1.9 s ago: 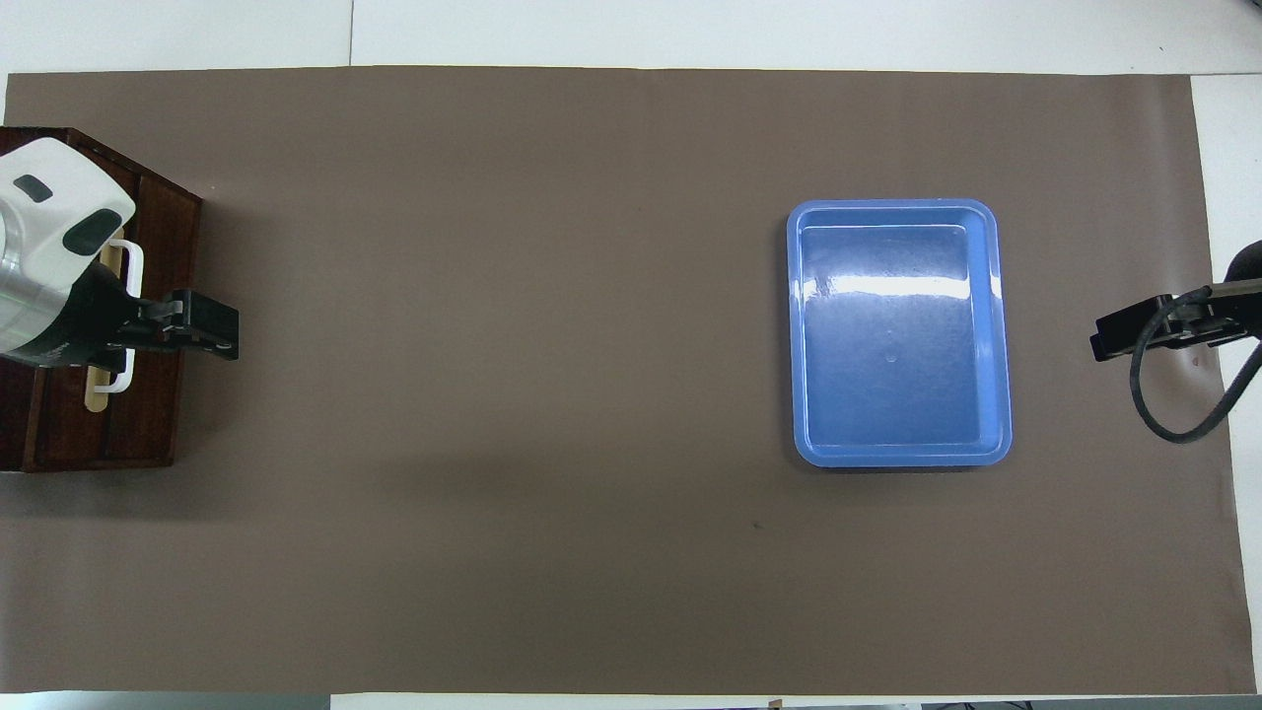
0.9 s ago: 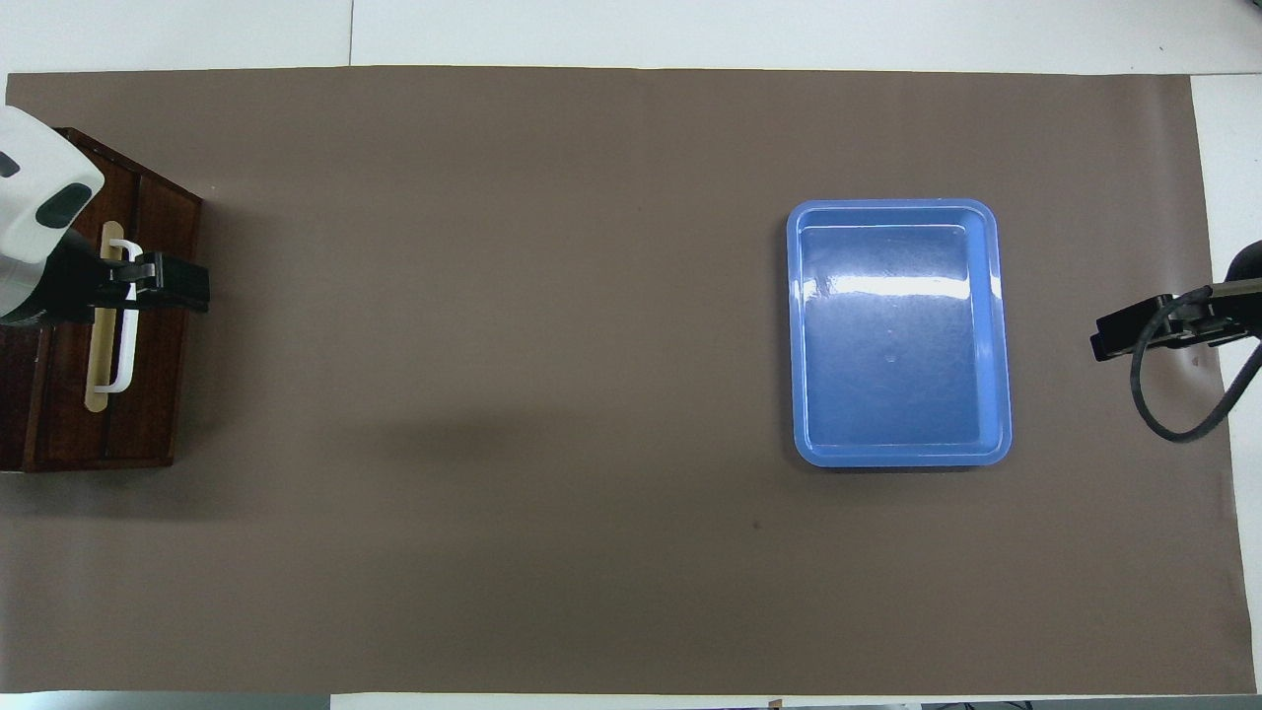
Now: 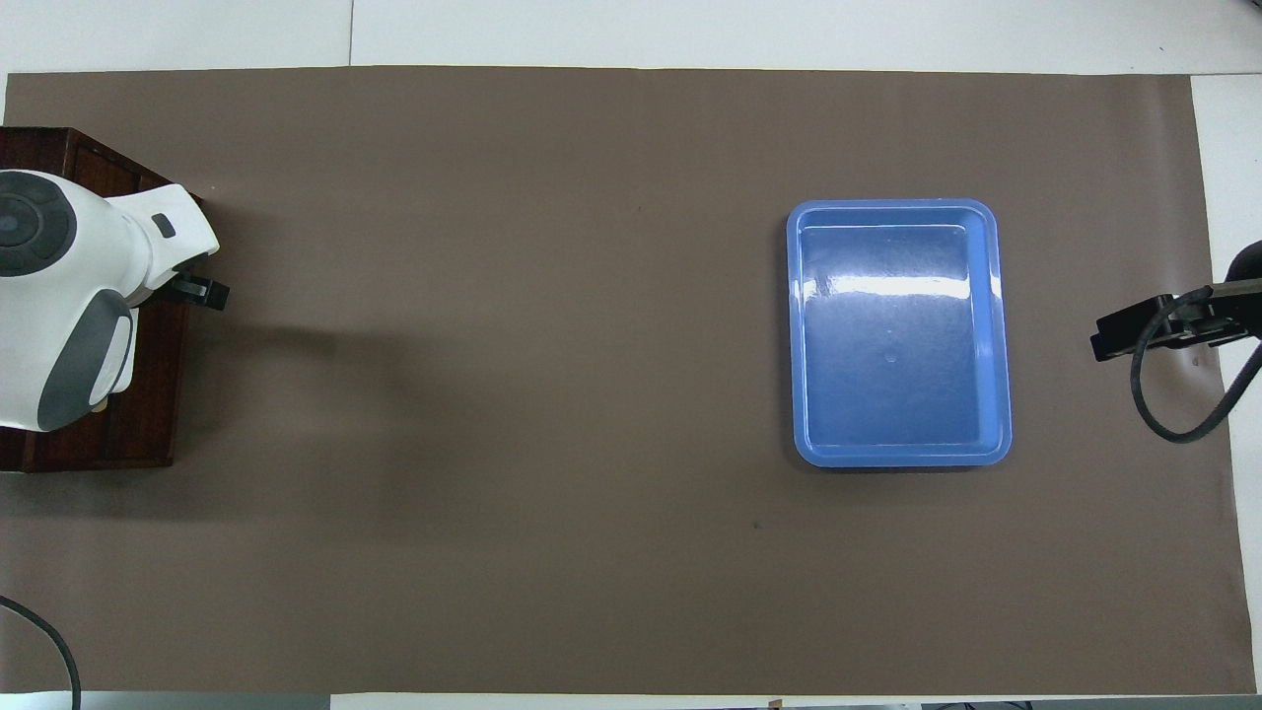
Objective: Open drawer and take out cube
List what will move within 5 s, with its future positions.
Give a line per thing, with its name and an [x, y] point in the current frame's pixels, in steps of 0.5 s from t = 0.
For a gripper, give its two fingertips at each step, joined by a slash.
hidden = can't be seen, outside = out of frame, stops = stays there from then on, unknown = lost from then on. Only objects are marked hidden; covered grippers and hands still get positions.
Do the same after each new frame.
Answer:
wooden drawer with white handle: [83, 308] [89, 308] [158, 308] stops
yellow cube: hidden hidden hidden hidden [187, 318] [187, 318] [179, 316] [161, 280] [228, 283] [294, 287] [359, 292]
robot's left gripper: [197, 288]/[106, 265] [226, 297]/[138, 278] [362, 297]/[279, 293] [318, 265]/[223, 277] [154, 241]/[67, 277] [203, 275]/[122, 308] [198, 293]/[153, 313] [203, 245]/[157, 278] [320, 250]/[285, 293] [320, 250]/[285, 293] [358, 255]/[330, 301]
robot's right gripper: [1208, 333]/[1102, 347] [1208, 333]/[1102, 347] [1208, 333]/[1102, 347] [1215, 334]/[1109, 346] [1216, 334]/[1110, 346] [1216, 327]/[1110, 339] [1208, 320]/[1102, 334] [1205, 322]/[1100, 336] [1141, 363]/[1042, 356] [949, 418]/[872, 369] [894, 416]/[824, 363]

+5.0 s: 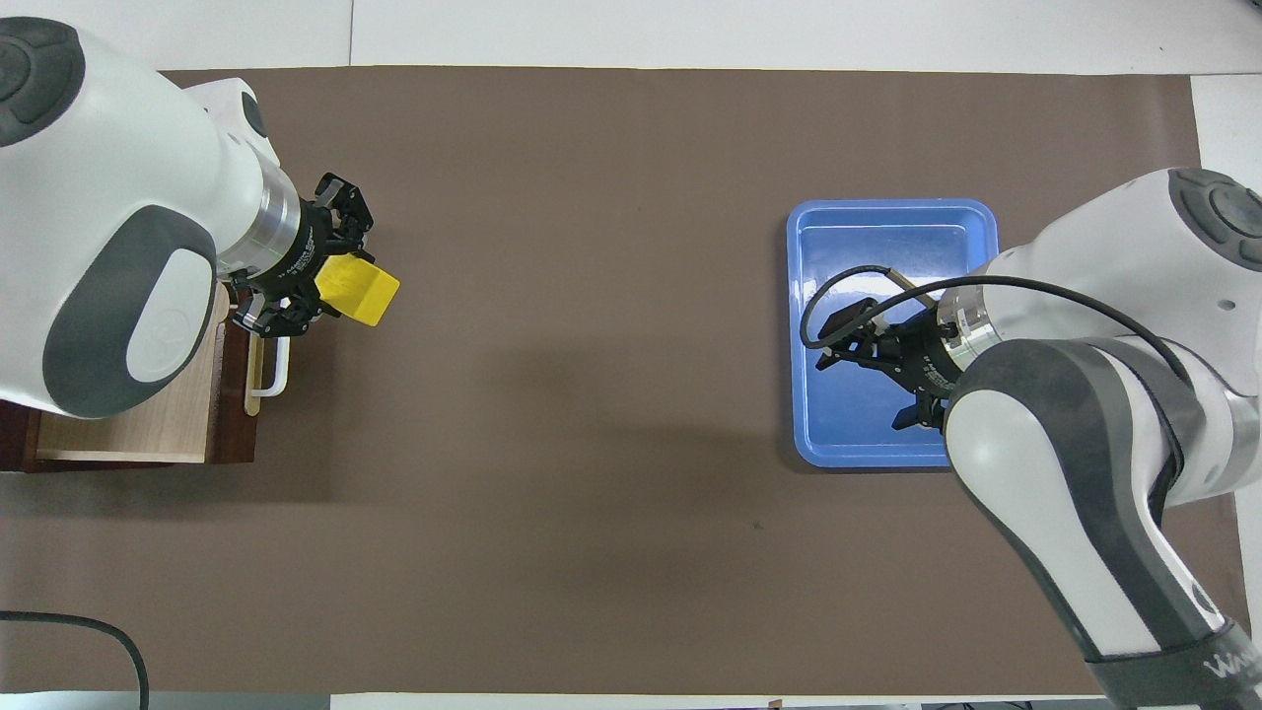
yellow cube: [357, 290] [420, 323] [534, 300] [613, 342] stops
robot's left gripper: [358, 255]/[330, 301] [417, 294]/[393, 340] [520, 269]/[521, 322] [600, 317]/[610, 367] [593, 315]/[603, 364] stops
robot's right gripper: [893, 416]/[824, 363] [894, 416]/[824, 362] [894, 416]/[824, 362] [887, 418]/[819, 361] [799, 418]/[750, 351] [719, 417]/[689, 343] [664, 408]/[641, 329] [646, 406]/[625, 326] [632, 390]/[612, 308] [623, 395]/[603, 314] [624, 392]/[605, 315]

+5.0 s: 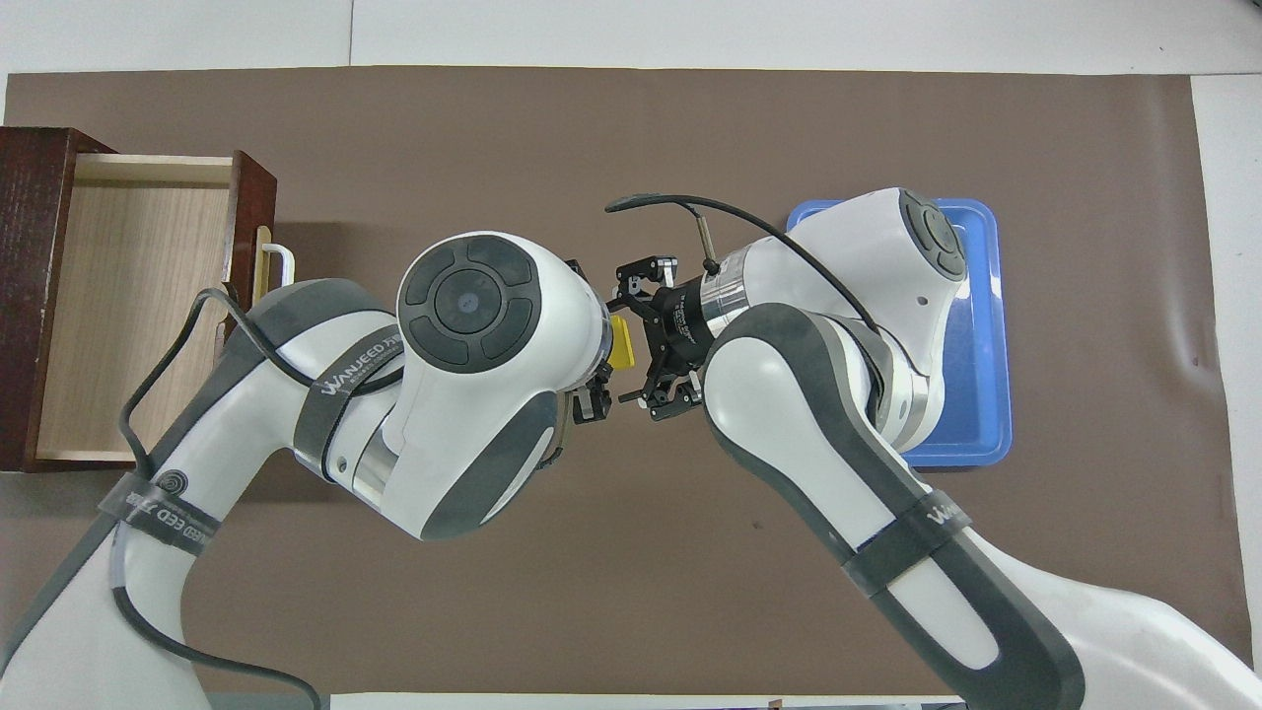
wooden drawer with white handle: [158, 308] [158, 308] [158, 308] [158, 308] [156, 308] [144, 308] [114, 308] [92, 308] stops
yellow cube: [609, 341] [609, 344] [607, 338] [650, 310] [768, 295] [852, 333] [865, 376] [855, 393] stops
robot's left gripper: [588, 318]/[597, 367] [587, 322]/[597, 371] [560, 299]/[575, 377] [368, 228]/[377, 312] [264, 233]/[270, 311] [232, 230]/[228, 309] [179, 231]/[172, 310] [117, 238]/[107, 318] [106, 242]/[91, 321] [156, 247]/[131, 323] [213, 255]/[153, 325]
robot's right gripper: [624, 393]/[605, 314] [614, 374]/[604, 328] [614, 368]/[604, 320] [668, 331]/[662, 283] [803, 302]/[800, 257] [850, 354]/[843, 313] [872, 393]/[866, 352] [851, 413]/[845, 374] [854, 422]/[845, 373] [861, 425]/[848, 356] [910, 391]/[876, 316]

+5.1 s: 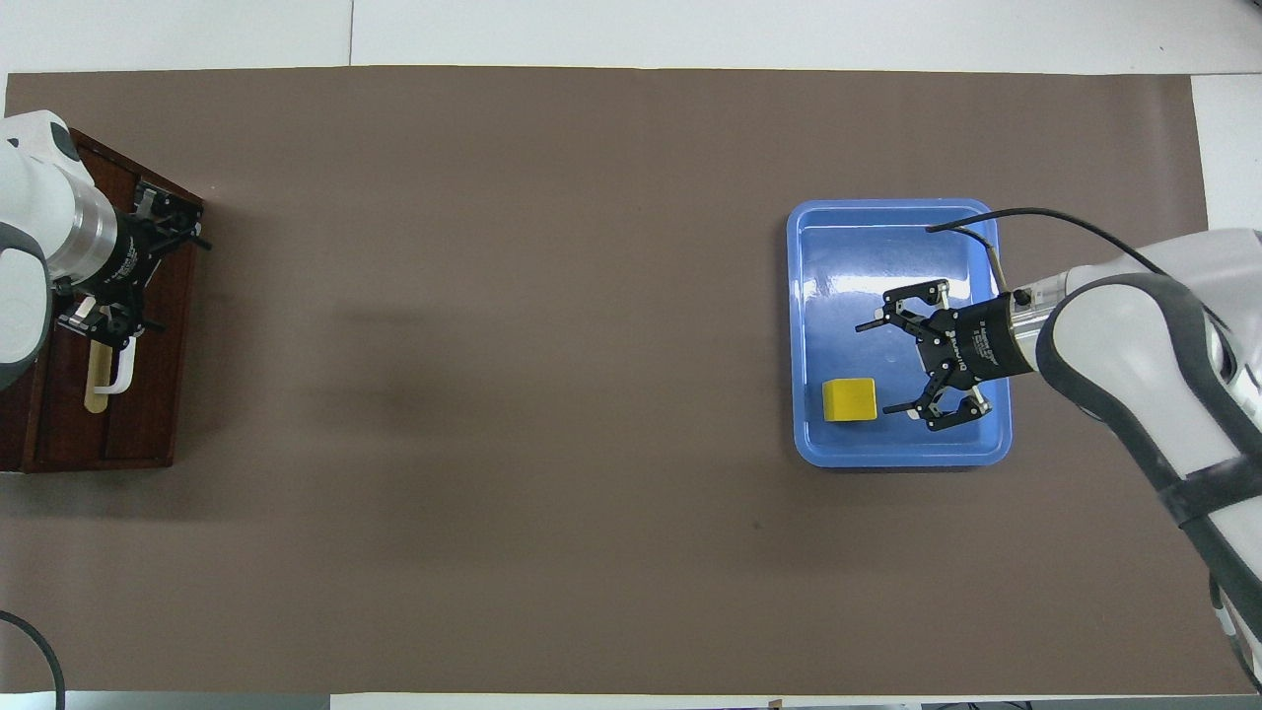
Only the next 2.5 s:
robot's left gripper: [224, 274]/[150, 335] [244, 329]/[149, 361] [243, 352]/[145, 369] [221, 347]/[118, 361] [205, 316]/[103, 332] [212, 294]/[110, 309]
robot's right gripper: [939, 382]/[894, 308] [1071, 326]/[986, 308] [1196, 340]/[1088, 354] [1161, 324]/[1061, 337] [1193, 327]/[1086, 339] [1213, 332]/[1105, 342]

